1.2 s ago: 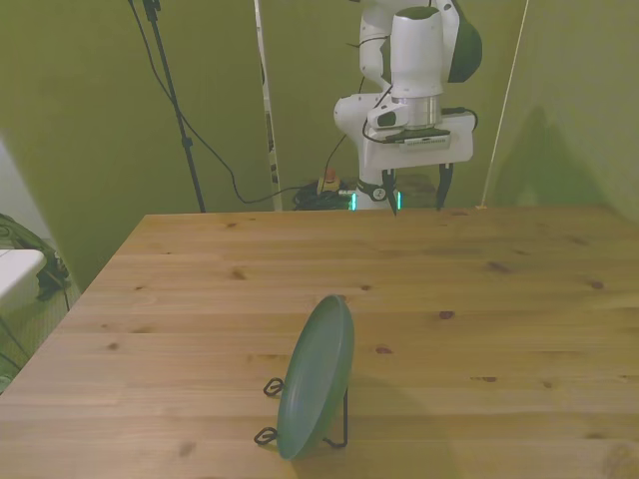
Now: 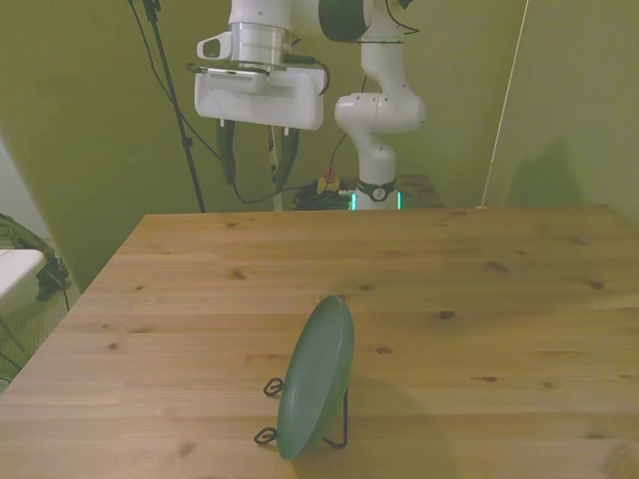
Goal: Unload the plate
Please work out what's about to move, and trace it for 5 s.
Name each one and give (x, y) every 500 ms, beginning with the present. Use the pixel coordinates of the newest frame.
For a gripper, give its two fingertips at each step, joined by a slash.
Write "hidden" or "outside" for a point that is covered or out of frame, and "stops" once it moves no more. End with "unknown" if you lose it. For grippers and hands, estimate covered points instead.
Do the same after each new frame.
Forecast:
green plate: (316, 377) (316, 377) (316, 377) (316, 377) (316, 377) (316, 377) (316, 377) (316, 377) (308, 367) (289, 342) (271, 316)
black wire plate stand: (306, 406) (306, 406) (306, 406) (306, 406) (306, 406) (306, 406) (306, 406) (306, 406) (303, 403) (295, 397) (288, 390)
gripper: (232, 181)/(276, 189) (220, 198)/(269, 209) (194, 233)/(243, 243) (221, 279)/(283, 285) (280, 300)/(347, 291) (301, 315)/(365, 305) (312, 324)/(375, 312) (318, 326)/(371, 316) (327, 324)/(354, 318) (333, 317)/(334, 317) (327, 271)/(327, 271)

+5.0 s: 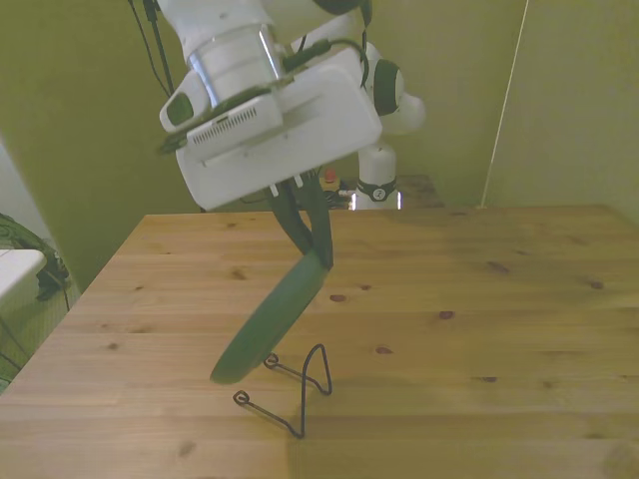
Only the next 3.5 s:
green plate: (271, 316) (342, 247) (411, 249) (439, 282) (452, 298) (470, 309) (489, 321) (479, 336)
gripper: (327, 271)/(327, 271) (376, 173)/(376, 173) (483, 179)/(483, 179) (493, 247)/(493, 247) (493, 251)/(493, 251) (527, 248)/(527, 248) (544, 293)/(544, 293) (534, 315)/(534, 315)

